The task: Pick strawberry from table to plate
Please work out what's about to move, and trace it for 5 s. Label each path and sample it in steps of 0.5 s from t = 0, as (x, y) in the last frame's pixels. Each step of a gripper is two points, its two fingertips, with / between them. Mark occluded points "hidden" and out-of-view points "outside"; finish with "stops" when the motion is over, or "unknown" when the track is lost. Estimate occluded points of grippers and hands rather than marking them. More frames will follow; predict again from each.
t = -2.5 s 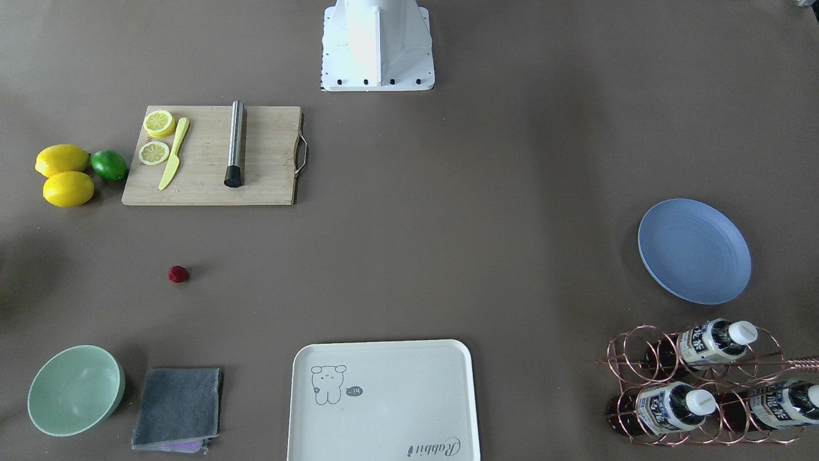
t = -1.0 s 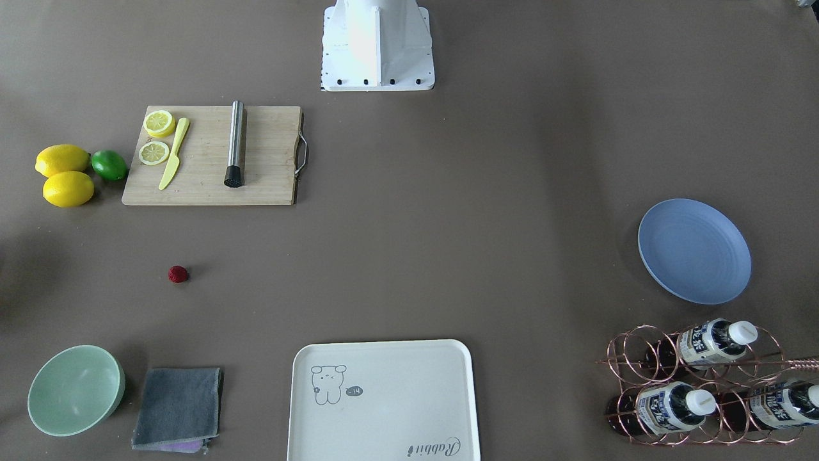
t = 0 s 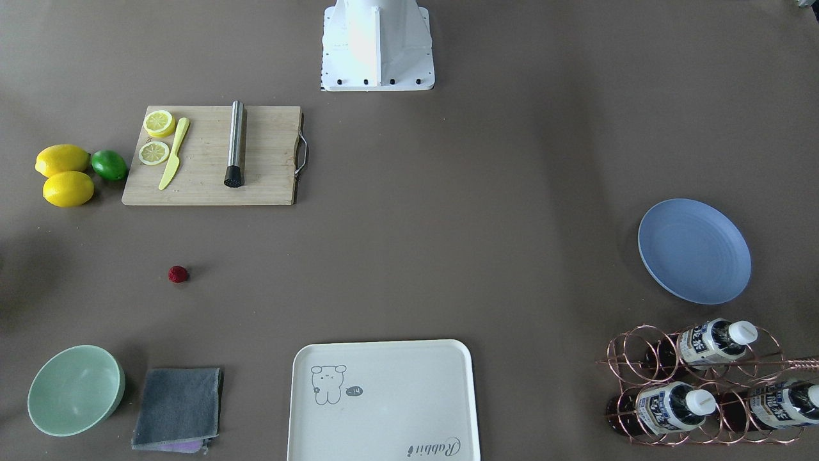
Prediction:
blue plate: (694, 251) (694, 251) (694, 251) (694, 251) (694, 251) (693, 251) (687, 250) (645, 237) (573, 225) (482, 214) (391, 203)
robot's left gripper: outside outside outside/(808, 163) (795, 214)/(755, 208) (762, 239)/(724, 232) (755, 249)/(722, 244) (735, 251)/(732, 250) (714, 236)/(713, 236) (591, 213)/(589, 213) (464, 195)/(463, 195) (429, 183)/(428, 183)
robot's right gripper: outside outside outside outside outside outside outside outside outside outside (13, 186)/outside

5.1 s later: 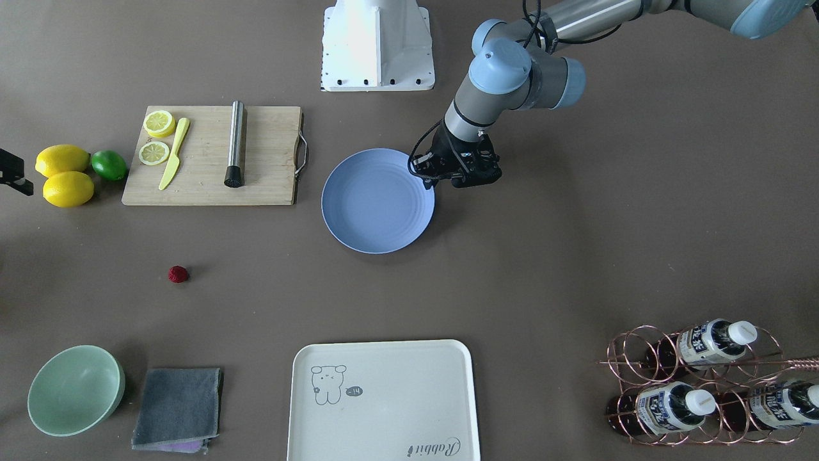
red strawberry: (178, 274) (178, 274) (178, 274) (178, 274) (199, 272) (221, 271) (242, 269) (313, 231) (382, 195) (379, 199) (374, 203)
robot's left gripper: (429, 183)/(427, 184) (428, 186)/(425, 186) (441, 179)/(411, 183) (445, 177)/(410, 182) (445, 177)/(410, 182) (450, 180)/(415, 185) (505, 186)/(470, 189) (604, 206)/(567, 205) (651, 211)/(613, 210) (678, 207)/(640, 206) (681, 206)/(642, 205)
robot's right gripper: (31, 191)/outside (139, 230)/(88, 244) (191, 252)/(143, 265) (199, 261)/(157, 272) (203, 270)/(167, 280) (197, 275)/(180, 280) (251, 271)/(234, 275) (350, 225)/(334, 227) (392, 195)/(377, 197) (392, 196)/(378, 198) (381, 204)/(366, 206)

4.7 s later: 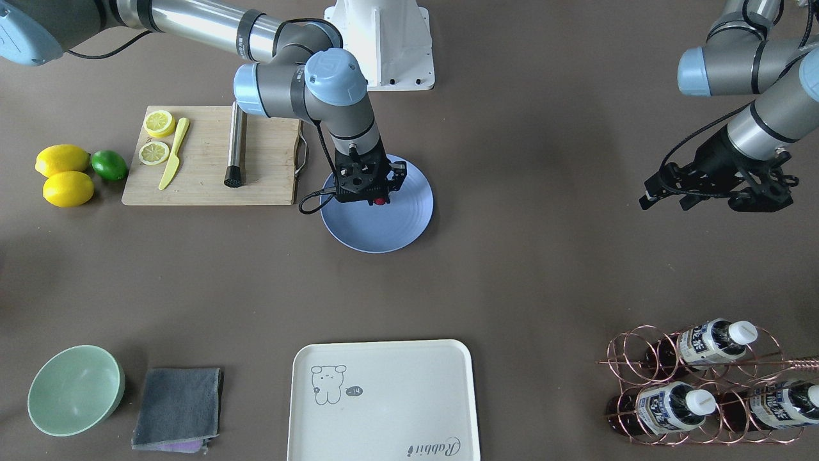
robot's left gripper: (680, 206)/(641, 205) (682, 206)/(643, 205) (692, 207)/(652, 208) (753, 192)/(711, 190) outside/(806, 169) outside outside outside stops
robot's right gripper: (389, 199)/(374, 201) (380, 205)/(364, 207) (353, 210)/(313, 216) (200, 217)/(146, 231) (14, 221)/outside outside outside outside outside outside outside

